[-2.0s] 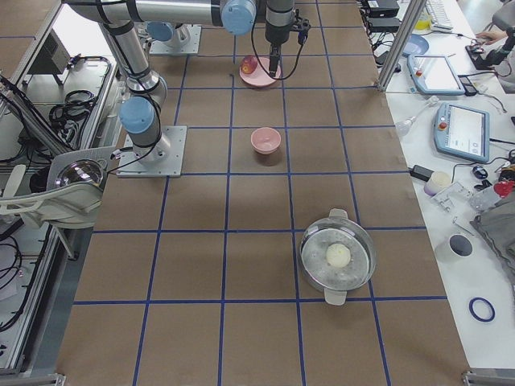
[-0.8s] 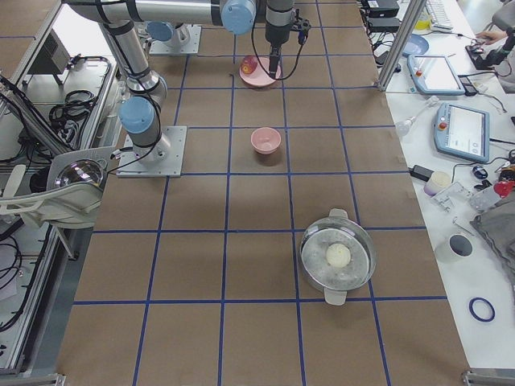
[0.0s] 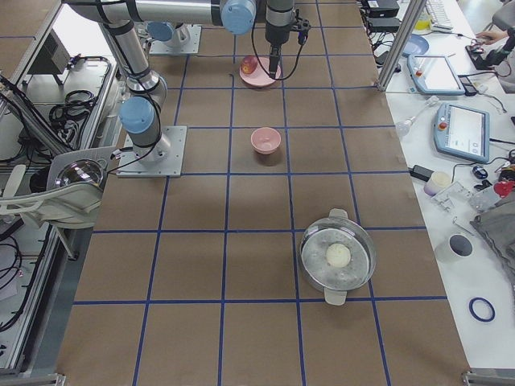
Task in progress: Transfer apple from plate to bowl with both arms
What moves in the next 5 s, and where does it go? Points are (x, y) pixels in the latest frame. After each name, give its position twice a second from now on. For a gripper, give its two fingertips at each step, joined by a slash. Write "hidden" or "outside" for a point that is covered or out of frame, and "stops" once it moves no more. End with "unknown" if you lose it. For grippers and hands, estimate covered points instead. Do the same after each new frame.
red apple: (249, 64) (249, 64) (249, 64) hidden hidden hidden hidden hidden (250, 64) (259, 55) (267, 47)
pink bowl: (266, 140) (266, 140) (266, 140) (266, 140) (266, 140) (266, 140) (266, 140) (266, 140) (266, 139) (270, 127) (275, 115)
robot's left gripper: outside outside outside outside outside/(264, 8) (259, 30)/(253, 41) (250, 51)/(243, 62) (251, 57)/(245, 66) (254, 58)/(248, 68) (258, 57)/(253, 66) (269, 43)/(268, 52)
robot's right gripper: (275, 61)/(272, 77) (274, 61)/(272, 78) (274, 61)/(272, 78) (275, 61)/(272, 78) (277, 69)/(275, 86) (280, 100)/(280, 119) (277, 131)/(278, 150) (270, 140)/(270, 158) (268, 147)/(269, 158) (270, 151)/(270, 152) (275, 130)/(275, 131)

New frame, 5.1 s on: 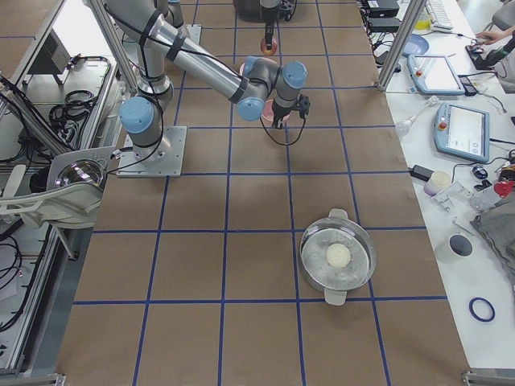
red apple: (269, 46) (268, 44) (268, 42) hidden hidden hidden (265, 99) stops
pink bowl: (275, 113) (270, 107) (266, 102) stops
robot's left gripper: (271, 39)/(270, 49) (271, 32)/(272, 42) (268, 36)/(271, 45) (266, 46)/(270, 55) (265, 73)/(272, 80) (261, 87)/(268, 95) (260, 90)/(267, 98) (262, 92)/(269, 100) (268, 81)/(276, 92) (275, 50)/(280, 59) (267, 5)/(267, 15)
robot's right gripper: (274, 126)/(274, 127) (268, 109)/(268, 110) (265, 111)/(265, 113) (277, 102)/(278, 116) (287, 104)/(288, 121) (287, 108)/(287, 126) (287, 108)/(287, 126) (287, 108)/(288, 126) (290, 106)/(290, 124) (294, 92)/(295, 110) (288, 64)/(290, 80)

